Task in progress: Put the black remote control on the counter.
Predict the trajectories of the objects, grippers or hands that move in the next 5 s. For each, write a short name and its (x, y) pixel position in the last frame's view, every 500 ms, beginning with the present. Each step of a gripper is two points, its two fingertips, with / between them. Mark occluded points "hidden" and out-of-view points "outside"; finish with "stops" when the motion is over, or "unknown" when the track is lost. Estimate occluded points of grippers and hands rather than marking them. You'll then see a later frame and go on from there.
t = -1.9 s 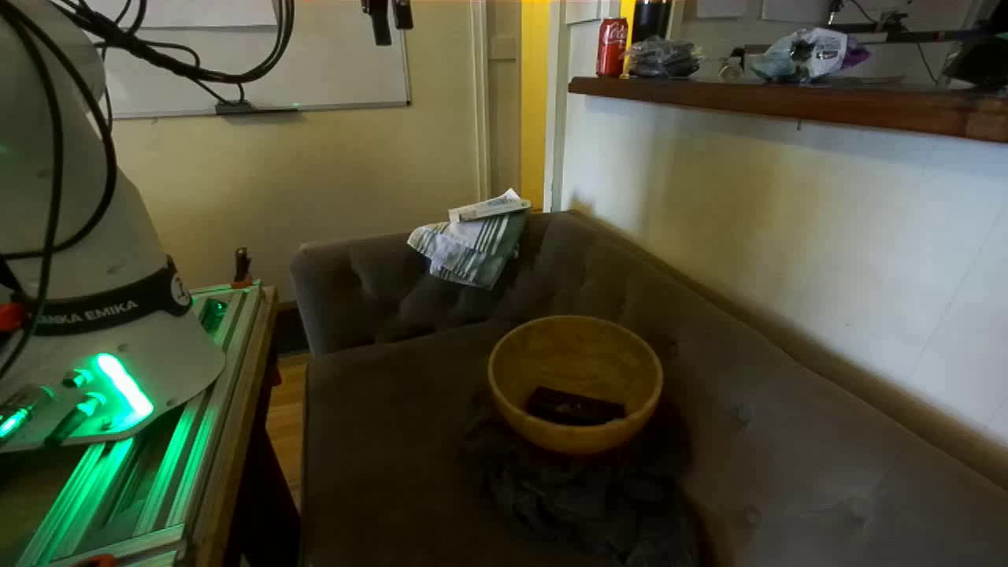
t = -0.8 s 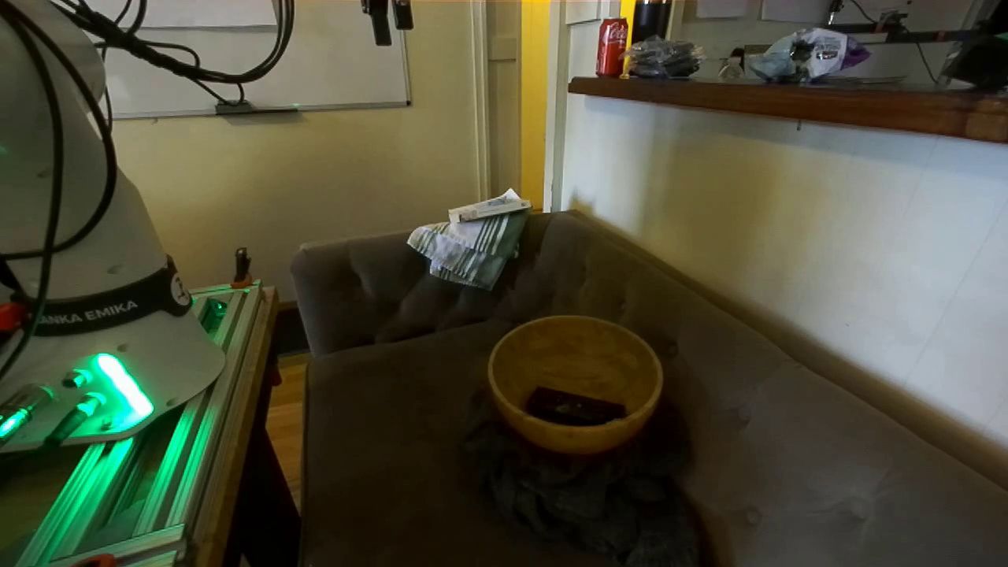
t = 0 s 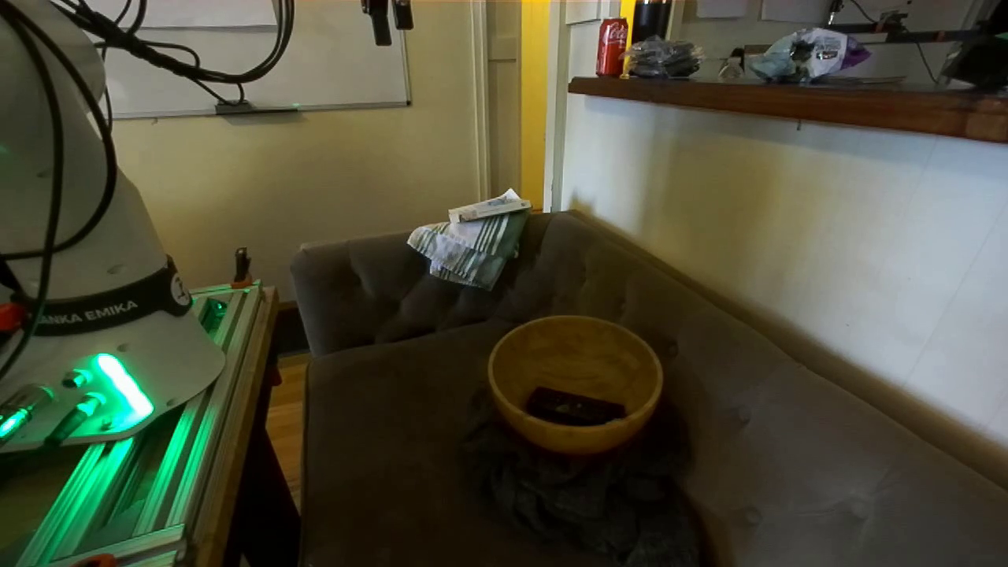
gripper: (407, 27)/(389, 44) (407, 27)/(389, 44) (407, 27)/(388, 44) (446, 53)/(429, 66) (484, 148)/(481, 154) (495, 193)/(498, 192) (507, 226)/(523, 216) (531, 293)/(552, 275) (535, 319)/(551, 299) (531, 344)/(554, 318) (521, 392)/(548, 353)

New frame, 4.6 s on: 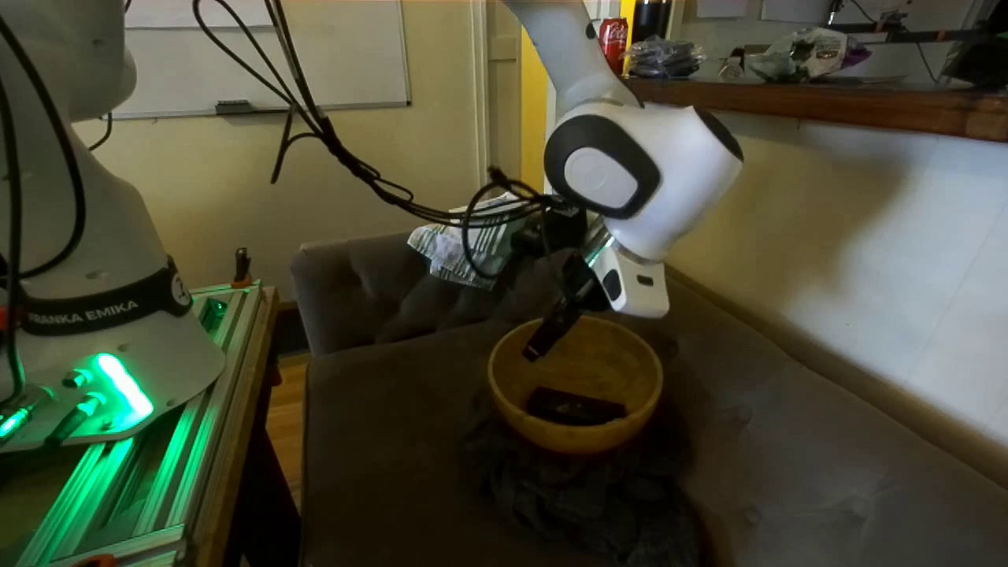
gripper: (529, 359)/(554, 329) (521, 392)/(545, 352) (535, 387)/(556, 347) (549, 378)/(567, 340) (559, 394)/(576, 360) (583, 407)/(596, 376) (582, 416)/(590, 388) (554, 413)/(567, 388) (555, 409)/(573, 384) (560, 410)/(577, 384) (577, 419)/(592, 392)

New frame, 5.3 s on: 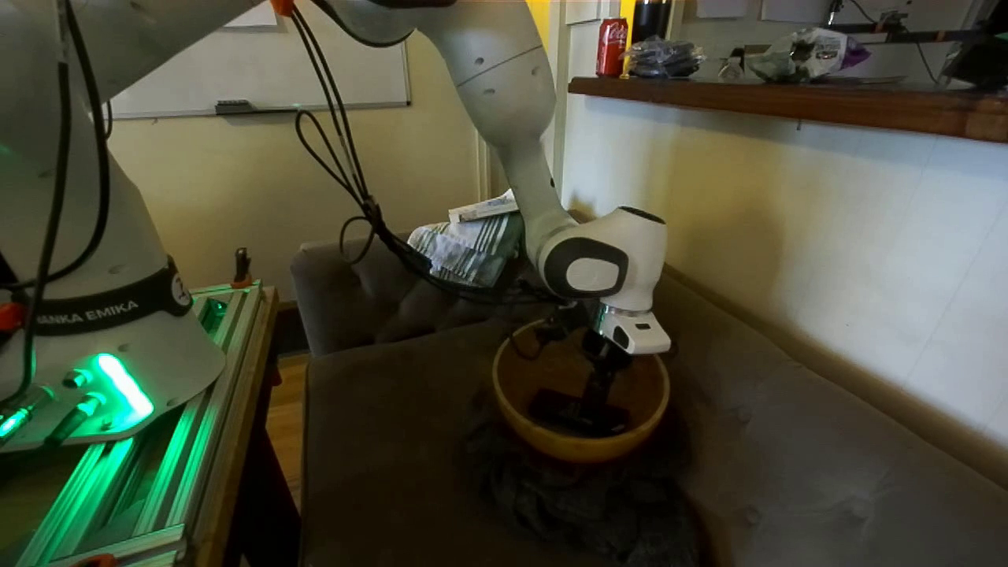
black remote control: (578, 414) (577, 416) (575, 416) (577, 406) (571, 385) (550, 345) (544, 321) (569, 274) (595, 135) (597, 43) hidden
gripper: (587, 432)/(598, 404) (573, 434)/(583, 408) (568, 428)/(574, 412) (576, 423)/(581, 405) (559, 406)/(560, 383) (546, 357)/(545, 332) (532, 343)/(535, 317) (563, 314)/(560, 290) (610, 152)/(586, 148) (616, 23)/(582, 38) outside/(594, 9)

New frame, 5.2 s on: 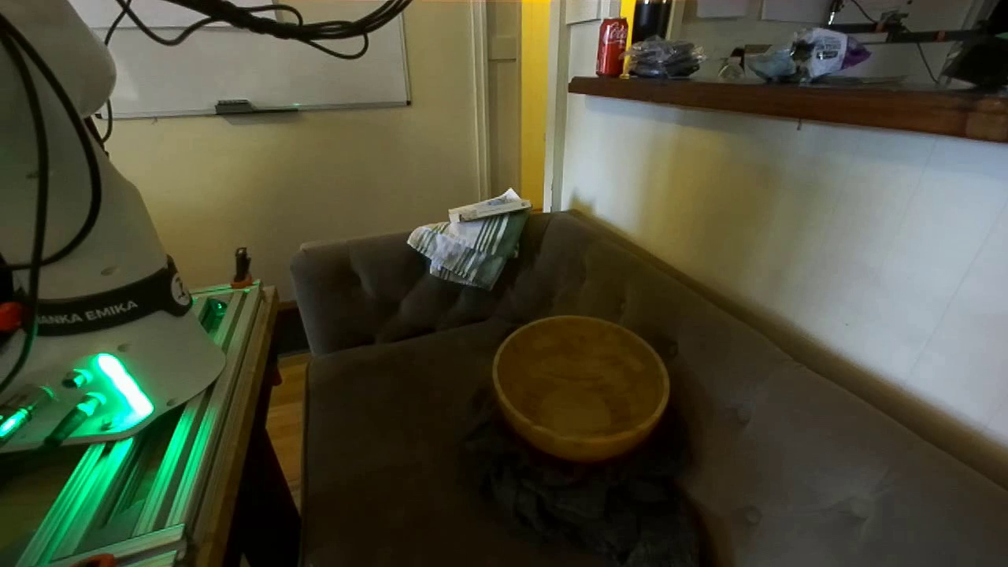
black remote control: hidden hidden (564, 0) (575, 8) (594, 28) (617, 25) (637, 33) (661, 29) (676, 28) (696, 27) (708, 33)
gripper: outside outside outside (597, 8)/(566, 18) (614, 29)/(590, 37) (626, 25)/(603, 34) (645, 39)/(629, 44) (671, 35)/(657, 37) (686, 27)/(672, 28) (727, 9)/(704, 19) (726, 24)/(702, 34)

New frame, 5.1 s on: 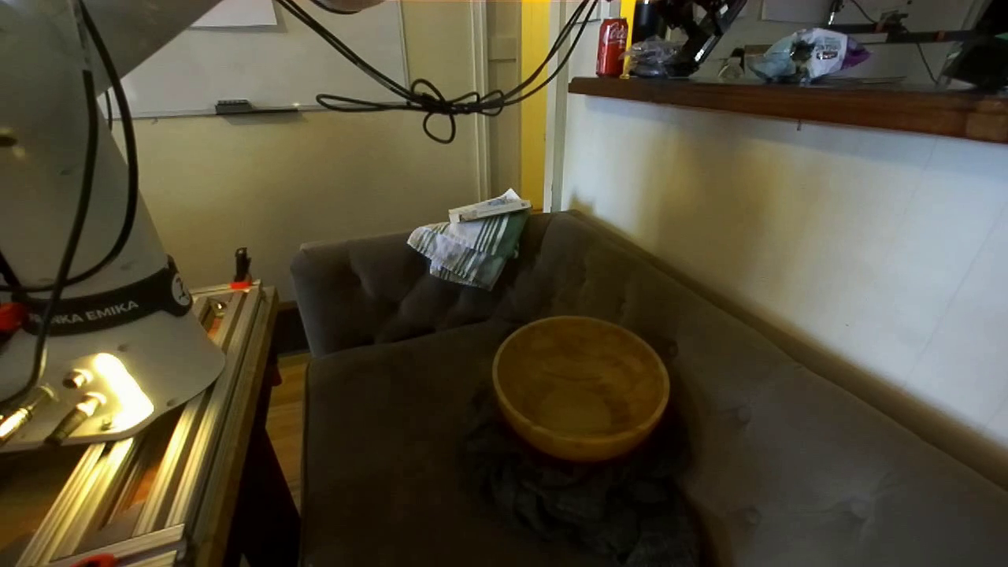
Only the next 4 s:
black remote control: (709, 36) (707, 44) (702, 44) (695, 44) (693, 40) (695, 43) (695, 71) stops
gripper: (726, 29)/(702, 40) (721, 45)/(698, 55) (715, 46)/(693, 56) (706, 47)/(686, 56) (711, 30)/(688, 44) (710, 34)/(688, 48) (702, 41)/(676, 55) (695, 50)/(687, 54) outside

